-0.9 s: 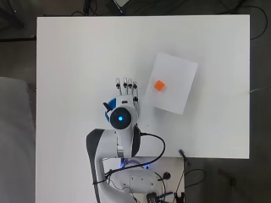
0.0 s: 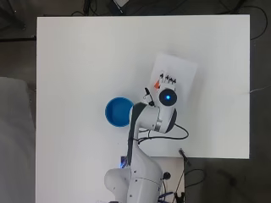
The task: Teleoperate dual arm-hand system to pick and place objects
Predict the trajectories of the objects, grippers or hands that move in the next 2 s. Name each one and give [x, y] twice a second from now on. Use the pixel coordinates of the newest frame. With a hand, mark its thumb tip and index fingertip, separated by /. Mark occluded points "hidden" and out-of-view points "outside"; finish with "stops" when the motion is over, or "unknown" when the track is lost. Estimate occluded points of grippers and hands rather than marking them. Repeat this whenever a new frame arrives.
orange cube: [160, 85] [143, 83] [131, 87] [124, 100] [119, 110]
five-fingered robot hand: [146, 88]/[162, 72] [134, 86]/[145, 73] [124, 89]/[132, 76] [115, 99]/[126, 83] [108, 108]/[121, 88]

